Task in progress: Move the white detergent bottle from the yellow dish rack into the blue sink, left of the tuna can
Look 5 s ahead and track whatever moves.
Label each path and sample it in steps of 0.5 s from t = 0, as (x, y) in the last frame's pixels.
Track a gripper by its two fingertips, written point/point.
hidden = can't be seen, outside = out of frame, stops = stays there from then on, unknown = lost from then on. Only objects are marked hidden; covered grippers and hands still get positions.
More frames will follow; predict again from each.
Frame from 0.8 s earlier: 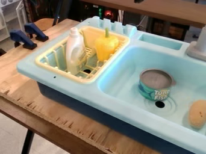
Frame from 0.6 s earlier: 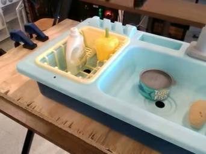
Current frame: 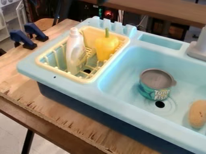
white detergent bottle: (76, 53) (76, 53) (76, 53) (76, 53) (75, 53) (80, 30) (98, 0) (118, 29) (128, 51) (122, 62) (116, 73)
black robot gripper: (81, 0)/(100, 4) (69, 14)/(89, 20) (63, 24)/(81, 31) (65, 28)/(80, 34) (66, 33)/(78, 37) outside outside outside (120, 26)/(133, 29) (114, 39)/(126, 43) (108, 51)/(120, 56)

